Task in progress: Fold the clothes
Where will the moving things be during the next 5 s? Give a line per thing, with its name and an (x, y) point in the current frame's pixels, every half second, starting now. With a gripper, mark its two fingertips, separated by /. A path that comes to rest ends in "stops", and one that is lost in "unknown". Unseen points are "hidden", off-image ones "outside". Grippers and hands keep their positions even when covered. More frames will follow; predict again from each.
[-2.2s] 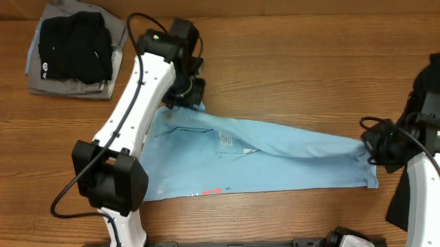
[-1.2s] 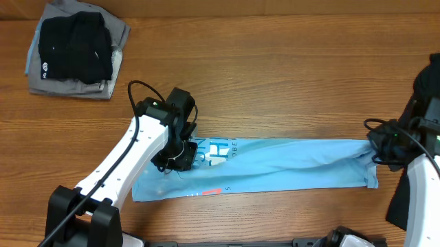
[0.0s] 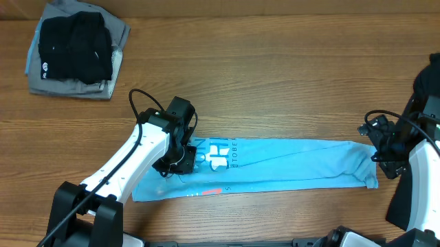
robot's left gripper: (181, 172)/(181, 172) (176, 171)/(176, 171) (178, 171)/(178, 171) (165, 170)/(192, 171) (167, 174)/(194, 175) (171, 177)/(196, 178) (171, 180)/(196, 182) (171, 176)/(195, 178) (172, 176)/(192, 178) (174, 169)/(191, 171) (174, 176)/(187, 177)

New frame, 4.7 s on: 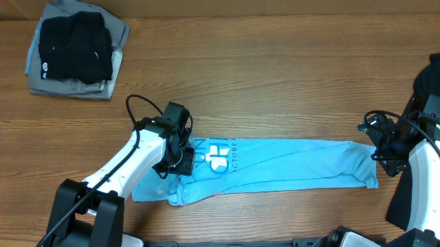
robot's left gripper: (174, 170)/(190, 171) (175, 177)/(188, 178) (173, 183)/(187, 184) (177, 180)/(186, 181) (177, 166)/(183, 167) (181, 170)/(185, 170) (182, 172)/(188, 172) (177, 173)/(191, 174) (182, 163)/(198, 167) (182, 163)/(207, 193) (188, 170)/(210, 203)

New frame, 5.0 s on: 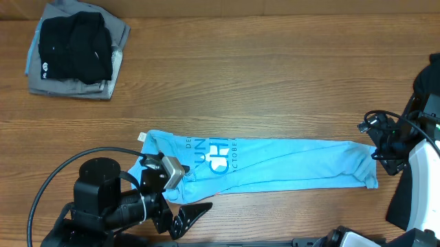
robot's left gripper: (188, 170)/(210, 203) (207, 179)/(215, 226) (210, 181)/(214, 231) (154, 133)/(190, 155) (88, 137)/(133, 130) (81, 139)/(126, 129) stops

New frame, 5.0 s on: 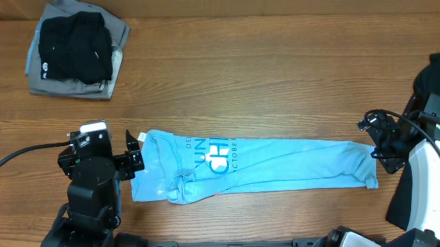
robot's left gripper: (82, 141)/(126, 132) (99, 138)/(116, 135) (102, 138)/(113, 136) (103, 142)/(114, 140) (102, 142)/(114, 140) (102, 142)/(114, 140) (102, 142)/(114, 140) (121, 136)/(132, 136) (135, 138)/(146, 138) (170, 138)/(179, 139) (175, 146)/(183, 147)
robot's right gripper: (359, 127)/(380, 157) (359, 127)/(380, 157) (359, 127)/(380, 157) (360, 126)/(380, 155) (360, 126)/(380, 155) (360, 126)/(380, 155) (360, 126)/(380, 155) (361, 124)/(381, 154) (362, 127)/(382, 157) (354, 133)/(374, 161) (352, 135)/(373, 164)

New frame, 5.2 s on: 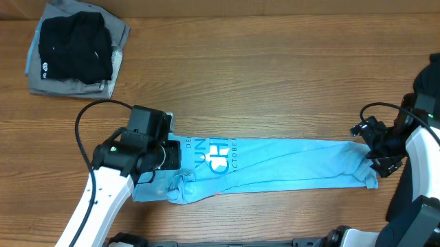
light blue printed T-shirt: (247, 166) (247, 166) (247, 166) (247, 166) (247, 166) (247, 165) (247, 165) (247, 165) (245, 165) (238, 165) (228, 165)
robot's left gripper: (170, 157)/(178, 156) (171, 165)/(179, 164) (170, 172)/(177, 171) (160, 168)/(167, 165) (148, 166)/(155, 162) (135, 168)/(141, 164) (135, 162)/(141, 157) (136, 163)/(143, 158) stops
robot's right gripper: (350, 137)/(371, 165) (339, 136)/(358, 158) (335, 157)/(345, 168) (335, 159)/(341, 167) (334, 162)/(339, 170) (351, 139)/(362, 153) (376, 144)/(393, 175) (357, 153)/(373, 182) (360, 169)/(360, 170) (367, 163)/(367, 163) (329, 149)/(330, 149)

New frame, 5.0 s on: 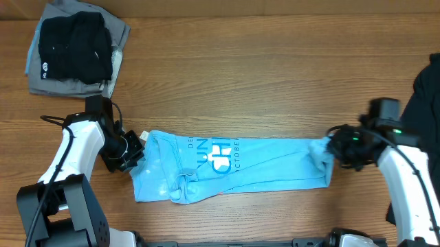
light blue printed T-shirt: (228, 165) (219, 166) stops
robot's left gripper: (137, 164)/(144, 159) (137, 166)/(144, 160) (137, 166)/(144, 161) (137, 167)/(144, 162) (138, 168)/(144, 162) (138, 168)/(144, 163) (138, 168)/(144, 163) (138, 168)/(144, 163) (137, 166)/(144, 162) (140, 155)/(146, 151) (145, 162)/(149, 159)
robot's right gripper: (329, 149)/(330, 149) (285, 152)/(286, 152) (263, 152)/(288, 165) (280, 147)/(289, 152) (259, 157)/(264, 159) (259, 167)/(264, 169) (255, 165)/(267, 169) (240, 183)/(252, 186) (248, 176)/(263, 179) (265, 140)/(300, 151) (268, 136)/(303, 147)

